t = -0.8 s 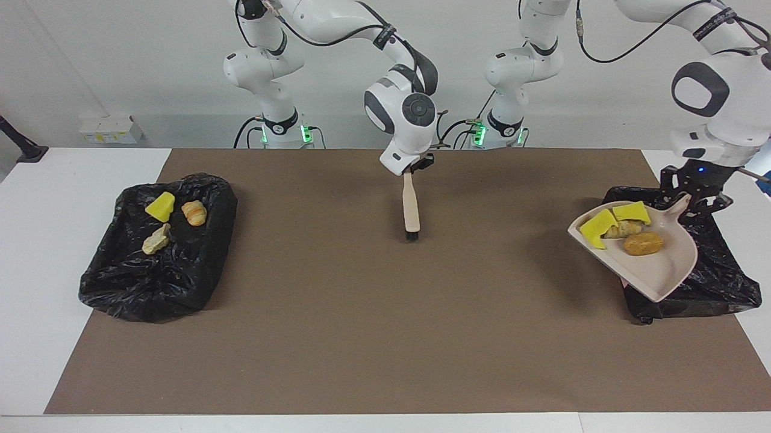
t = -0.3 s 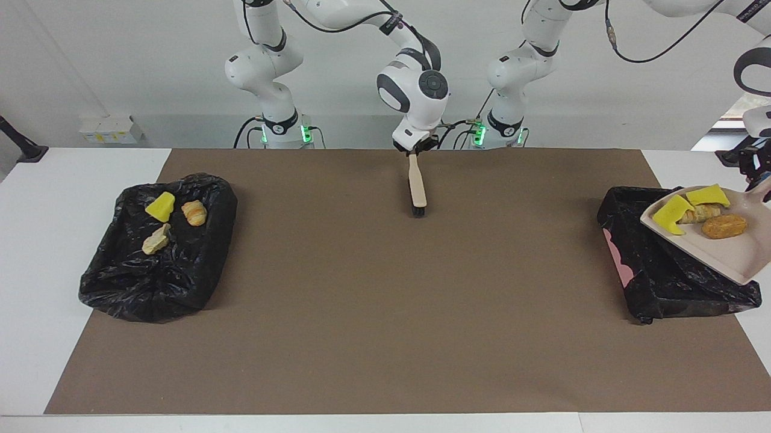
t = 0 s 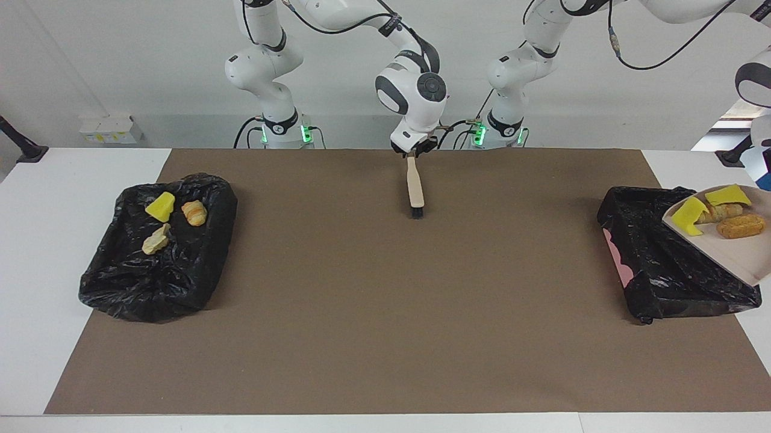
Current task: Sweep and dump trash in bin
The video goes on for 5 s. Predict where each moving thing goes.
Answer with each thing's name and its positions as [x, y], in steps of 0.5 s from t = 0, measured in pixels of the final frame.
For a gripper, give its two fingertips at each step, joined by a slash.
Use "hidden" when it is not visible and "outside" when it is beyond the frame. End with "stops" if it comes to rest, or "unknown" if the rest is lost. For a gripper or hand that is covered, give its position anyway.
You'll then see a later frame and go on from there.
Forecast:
beige dustpan: [732, 231] [746, 220] [756, 208] [721, 216] [616, 252] [532, 272] [464, 291] [445, 302] [432, 304] stops
yellow-green sponge: [689, 215] [658, 223] [646, 224] [644, 224] hidden hidden [644, 224] stops
yellow-green sponge: [728, 196] [725, 195] [690, 201] hidden [681, 207] stops
ridged pastry: [720, 213] [710, 211] [675, 215] [653, 208] stops
golden-brown bread roll: [741, 226] [676, 248] [647, 256] [647, 256] hidden hidden [647, 256] stops
robot's left gripper: outside outside outside outside [635, 207]/[650, 213] [531, 222]/[545, 226] [459, 245]/[471, 246] [435, 260]/[447, 260] [425, 264]/[438, 265] [434, 266]/[469, 266] [531, 216]/[576, 218]
robot's right gripper: [405, 156]/[416, 156] [388, 164]/[418, 163] [340, 183]/[376, 178] [252, 200]/[293, 198] [186, 190]/[229, 192] [173, 159]/[217, 161] [175, 154]/[219, 157] [176, 154]/[220, 156] [181, 154]/[225, 156] [180, 151]/[223, 153] [176, 143]/[218, 146]

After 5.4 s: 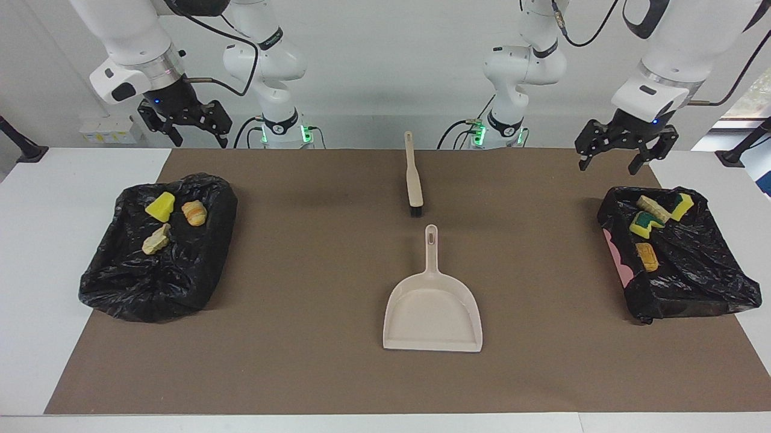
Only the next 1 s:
robot's left gripper: [585, 167]/[631, 170] [593, 149]/[639, 153] [593, 147]/[639, 151]

